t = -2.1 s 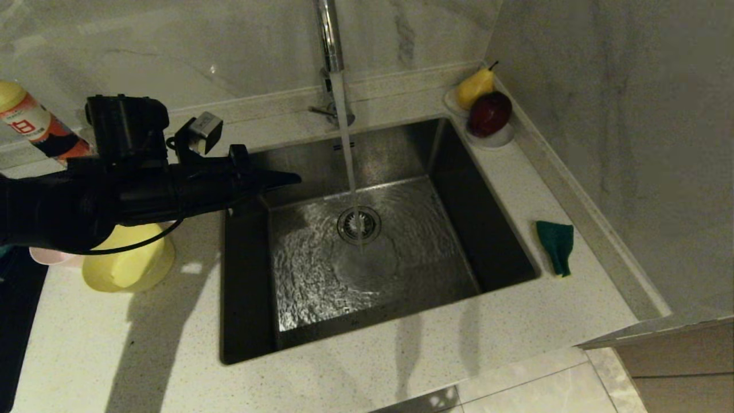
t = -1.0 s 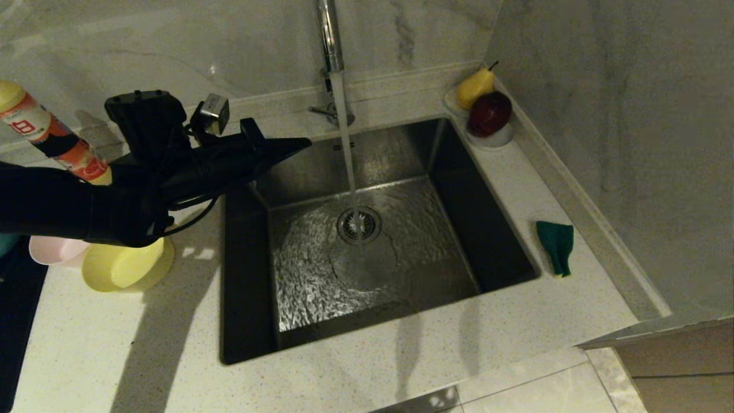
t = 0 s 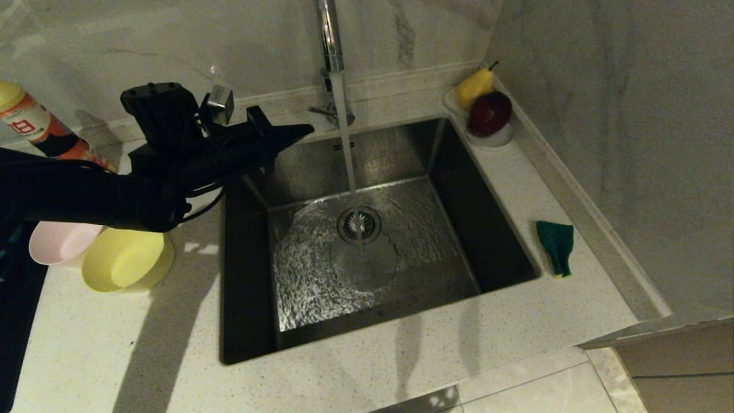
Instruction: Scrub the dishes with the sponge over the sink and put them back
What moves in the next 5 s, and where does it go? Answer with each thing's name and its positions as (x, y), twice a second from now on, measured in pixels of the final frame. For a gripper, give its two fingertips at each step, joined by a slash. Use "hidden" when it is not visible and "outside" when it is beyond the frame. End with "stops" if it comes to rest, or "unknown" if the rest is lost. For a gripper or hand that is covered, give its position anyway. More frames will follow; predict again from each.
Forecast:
chrome faucet lever: (321, 111) (321, 111) (321, 111) (321, 109) (319, 102) (320, 97) (320, 95) (320, 95) (319, 96) stops
robot's left gripper: (308, 129)/(308, 128) (309, 118)/(309, 117) (312, 118)/(312, 118) (312, 108)/(313, 108) (311, 102)/(312, 101) (308, 92)/(308, 91) (301, 96)/(301, 95) (300, 74)/(301, 73) (329, 96)/(329, 96) (325, 102)/(325, 101) (319, 95)/(319, 95)

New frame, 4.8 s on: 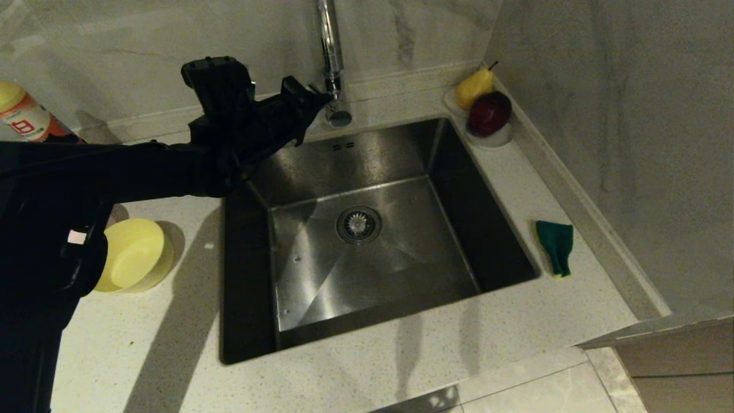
robot's left gripper: (322, 98)/(322, 97) (318, 96)/(319, 95) (307, 61)/(307, 60) (250, 64)/(250, 63) (73, 134)/(74, 134) outside outside outside (15, 198)/(16, 197) outside outside

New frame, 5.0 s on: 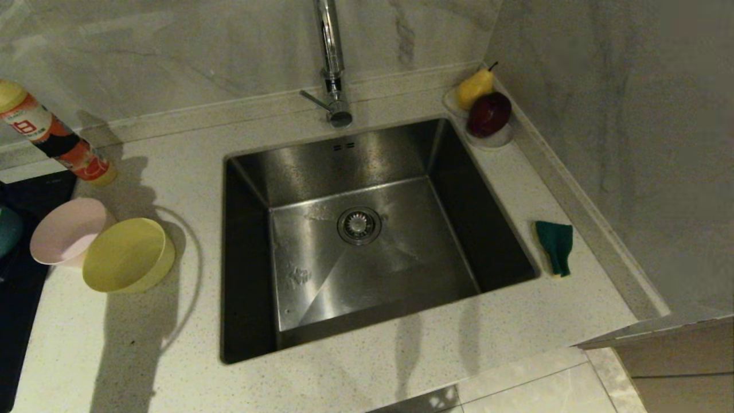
pink bowl: (72, 233) (72, 233) (72, 233) (74, 231) (81, 222) stops
robot's left gripper: outside outside outside/(19, 263) outside/(48, 266) (13, 311)/(67, 259) outside/(49, 231) (5, 290)/(53, 231) (15, 293)/(58, 233) (21, 298)/(63, 239) (28, 300)/(69, 242) (34, 304)/(73, 247)

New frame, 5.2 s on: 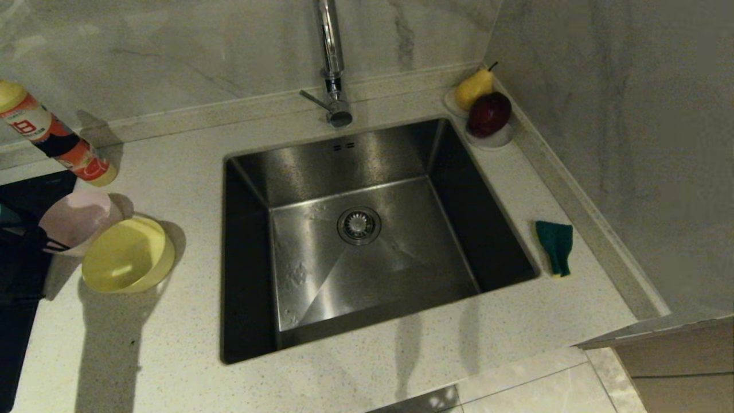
pink bowl: (79, 224) (72, 226) (55, 212) (67, 211) (96, 225) (117, 238) (121, 245) (122, 251) stops
robot's left gripper: (40, 296)/(68, 254) (55, 270)/(55, 269) (33, 242)/(33, 242) (40, 245)/(40, 244) (88, 256)/(89, 256) (92, 273)/(93, 272) (92, 279)/(99, 271) (61, 275)/(96, 233) (10, 255)/(35, 224) outside outside

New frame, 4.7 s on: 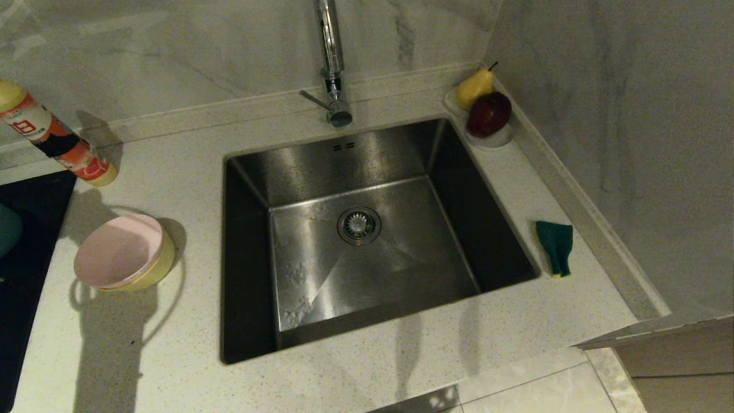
teal bowl: (3, 231) (3, 231) (3, 231) (3, 231) (3, 235) (3, 238) (2, 239) (1, 231) (0, 222) (23, 222) (61, 225)
robot's left gripper: outside outside outside outside outside outside outside outside outside outside (25, 255)/(26, 254)

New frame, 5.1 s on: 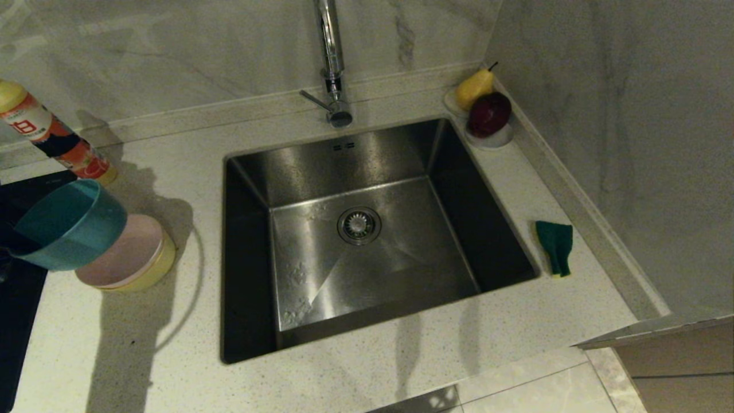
teal bowl: (67, 226) (87, 233) (98, 235) (101, 236) (101, 236) (101, 234) (105, 236) (115, 248) stops
robot's left gripper: (34, 255)/(35, 254) (53, 257)/(54, 257) (66, 256)/(67, 256) (70, 261)/(71, 260) (69, 257)/(70, 256) (71, 256)/(72, 255) (69, 251)/(69, 250) (62, 260)/(82, 247) (37, 235)/(86, 204) (48, 155)/(66, 151) (128, 113)/(129, 113)

